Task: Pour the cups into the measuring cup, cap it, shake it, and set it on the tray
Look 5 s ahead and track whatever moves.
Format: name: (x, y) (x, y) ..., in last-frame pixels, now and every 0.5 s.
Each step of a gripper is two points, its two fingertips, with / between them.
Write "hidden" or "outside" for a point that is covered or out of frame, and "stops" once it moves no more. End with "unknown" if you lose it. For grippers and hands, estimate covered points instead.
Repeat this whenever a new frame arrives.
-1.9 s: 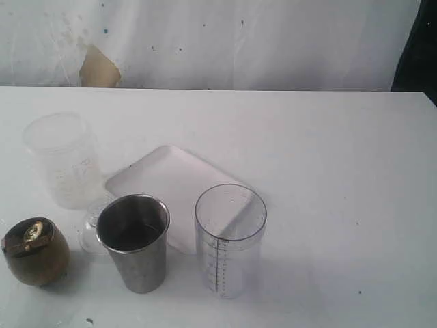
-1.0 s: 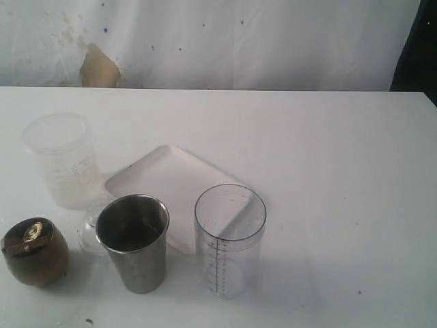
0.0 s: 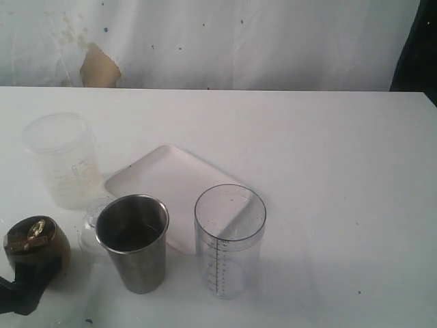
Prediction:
brown wooden cup: (37, 250) (37, 249) (36, 249) (27, 235) (10, 186) (40, 145) (130, 162) (187, 170) (202, 165) (198, 155) (195, 141)
gold coins: (36, 230) (34, 229) (32, 229) (20, 215) (6, 166) (44, 117) hidden hidden hidden hidden hidden
small brown blocks: (26, 243) (24, 242) (23, 241) (13, 228) hidden (36, 119) hidden hidden hidden hidden (228, 275)
robot's left gripper: (4, 256)/(61, 263) (15, 258)/(70, 268) (22, 250)/(71, 258) (20, 242)/(66, 248) outside/(45, 202) (15, 143)/(73, 164) (113, 150)/(155, 201) (171, 139)/(190, 202) (186, 130)/(195, 194) (184, 108)/(190, 175) (181, 103)/(180, 168)

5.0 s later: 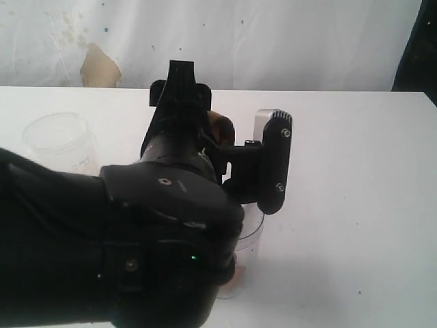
brown wooden cup: (195, 141) (203, 138) (202, 142) (205, 139) (205, 139) (199, 148) (200, 147) (164, 109) (113, 153) (62, 197) (11, 241)
robot's left gripper: (181, 103)/(180, 168) (202, 103)/(188, 164) (206, 106)/(180, 162) (214, 103)/(182, 155) (226, 94)/(188, 142) (219, 120)/(177, 159) (218, 118)/(179, 161) (149, 62)/(171, 130) (7, 130)/(71, 146) outside/(22, 215) outside/(46, 250)

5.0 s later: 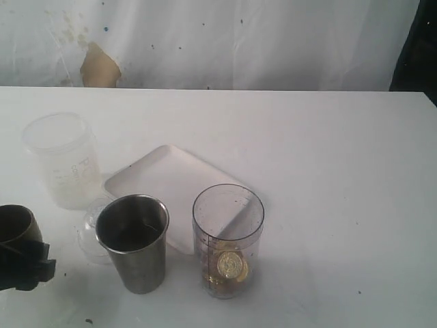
brown wooden cup: (11, 241) (17, 246) (23, 252) (28, 256) stops
robot's left gripper: outside/(46, 250) outside/(56, 257) (3, 253)/(61, 258) (9, 237)/(68, 238) outside outside outside outside outside outside (51, 174)/(51, 174)

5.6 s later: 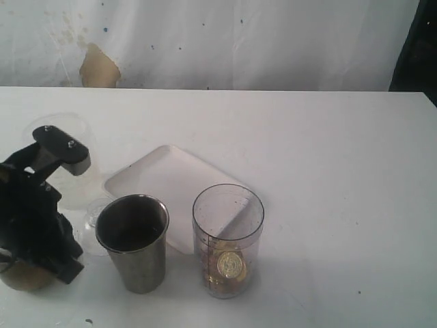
stainless steel cup: (135, 242) (135, 242) (135, 239) (135, 237) (136, 234) (137, 232) (122, 232) (135, 183) (113, 168) (120, 175) (132, 176)
robot's left gripper: (74, 249)/(80, 254) (91, 240)/(135, 280) (99, 232)/(148, 272) (103, 222)/(156, 252) (119, 221)/(170, 248) (128, 222)/(172, 243) (116, 223)/(158, 245) (131, 170)/(174, 201) (96, 152)/(138, 191) (103, 154)/(141, 203) (123, 151)/(157, 201)

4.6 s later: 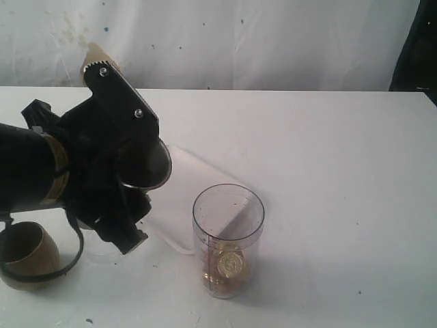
stainless steel cup: (121, 176) (135, 176) (146, 176) (150, 172) (153, 168) (157, 156) (160, 141) (164, 127) (164, 117) (164, 107) (167, 96)
robot's left gripper: (106, 153)/(144, 202) (125, 152)/(158, 204) (136, 150)/(166, 206) (137, 143)/(167, 199) (149, 147)/(168, 208) (156, 122)/(168, 186) (163, 100)/(170, 165) (167, 93)/(170, 158) (167, 92)/(171, 157) (157, 126)/(180, 186) (149, 72)/(197, 96)

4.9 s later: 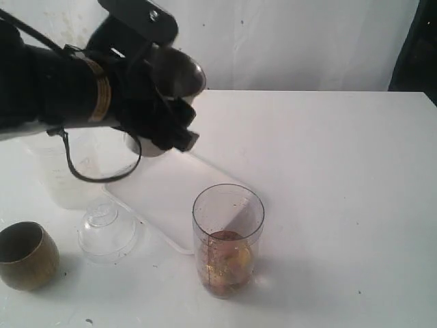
stainless steel cup: (164, 99) (181, 84) (203, 85) (213, 115) (213, 130) stops
robot's left gripper: (143, 86)/(190, 119) (174, 59)/(213, 74) (197, 79)/(231, 92) (205, 107)/(237, 120) (204, 123)/(234, 136) (204, 108)/(242, 124) (175, 87)/(221, 103) (145, 72)/(174, 80) (99, 161)/(99, 161) (82, 189)/(120, 209) (95, 207)/(131, 225)

